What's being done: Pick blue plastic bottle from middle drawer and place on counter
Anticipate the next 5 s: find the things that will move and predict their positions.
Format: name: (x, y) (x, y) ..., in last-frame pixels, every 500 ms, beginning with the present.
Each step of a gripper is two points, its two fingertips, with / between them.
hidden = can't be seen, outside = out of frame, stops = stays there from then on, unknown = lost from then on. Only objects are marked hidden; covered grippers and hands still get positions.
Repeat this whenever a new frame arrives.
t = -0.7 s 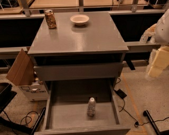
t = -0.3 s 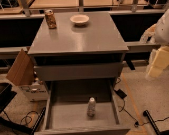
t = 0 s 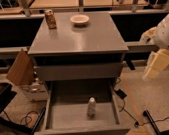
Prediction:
robot gripper with yellow fingers: (142, 36)/(145, 80) (133, 52)/(133, 90) (127, 59)/(125, 94) (120, 65)/(117, 98) (113, 76)/(109, 107) (108, 80)/(104, 110) (103, 84)/(99, 113) (99, 88)/(95, 116) (95, 91)/(92, 117) (91, 95)/(87, 117) (88, 100)/(85, 116)

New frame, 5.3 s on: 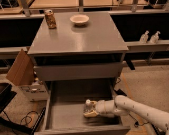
clear plastic water bottle: (88, 109) (91, 104) (96, 90) (93, 64) (79, 44) (60, 28) (52, 25) (49, 28) (47, 28) stops
robot gripper with yellow fingers: (86, 103)/(84, 115) (89, 98)/(86, 109) (94, 84)/(90, 95) (91, 58)/(87, 68) (77, 39)/(73, 48) (57, 23)/(53, 31) (48, 20)/(45, 28) (45, 23)/(42, 30) (44, 25)/(41, 32) stops

